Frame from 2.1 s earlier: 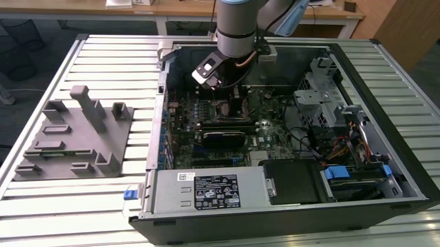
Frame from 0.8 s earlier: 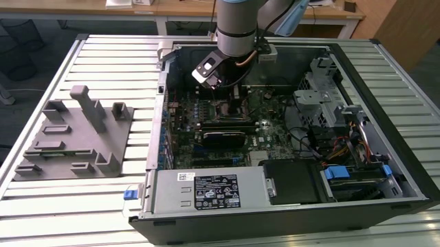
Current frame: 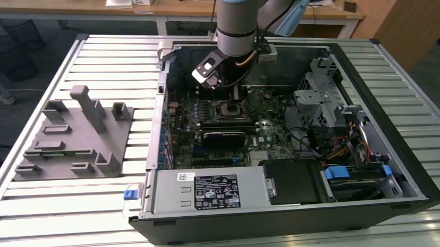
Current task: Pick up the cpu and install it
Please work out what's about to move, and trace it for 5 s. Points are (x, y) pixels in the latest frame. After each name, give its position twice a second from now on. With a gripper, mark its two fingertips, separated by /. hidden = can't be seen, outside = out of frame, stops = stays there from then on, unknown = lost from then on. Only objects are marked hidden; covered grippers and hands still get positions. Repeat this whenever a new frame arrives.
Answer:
gripper: (232, 112)/(231, 111) (231, 111)/(231, 111) (232, 109)/(232, 109) (232, 106)/(232, 105) (233, 102)/(233, 102) (234, 99)/(234, 99) (234, 99)/(234, 99) (234, 99)/(234, 99) (234, 99)/(234, 99) (234, 97)/(234, 97) (234, 95)/(234, 95)

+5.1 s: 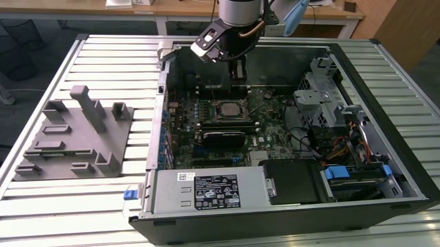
gripper: (234, 95)/(234, 95) (235, 95)/(235, 95) (237, 95)/(237, 95) (239, 95)/(239, 95) (242, 95)/(242, 95) (246, 95)/(246, 95) (250, 95)/(250, 95) (256, 94)/(255, 94) (260, 94)/(260, 94) (265, 94)/(265, 94) (268, 96)/(268, 95)

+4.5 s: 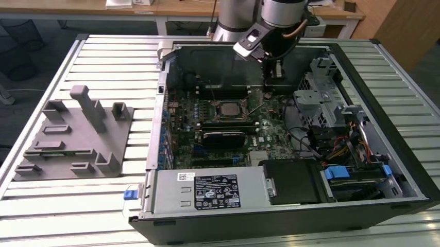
metal CPU socket retention bracket: (255, 108) (255, 108) (255, 108) (255, 108) (255, 108) (255, 108) (253, 106) (251, 105) (248, 103) (245, 103) (240, 104)
gripper: (265, 94)/(265, 94) (268, 96)/(268, 95) (269, 98)/(268, 98) (268, 100)/(268, 99) (268, 100)/(268, 100) (267, 100)/(267, 100) (263, 100)/(263, 100) (260, 100)/(259, 100) (256, 100)/(256, 100) (252, 100)/(252, 100) (247, 101)/(247, 100)

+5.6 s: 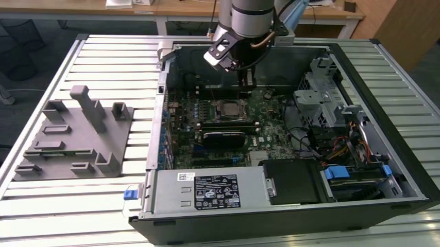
gripper: (242, 101)/(242, 100) (240, 101)/(240, 101) (239, 101)/(239, 101) (238, 102)/(238, 102) (237, 103)/(237, 103) stops

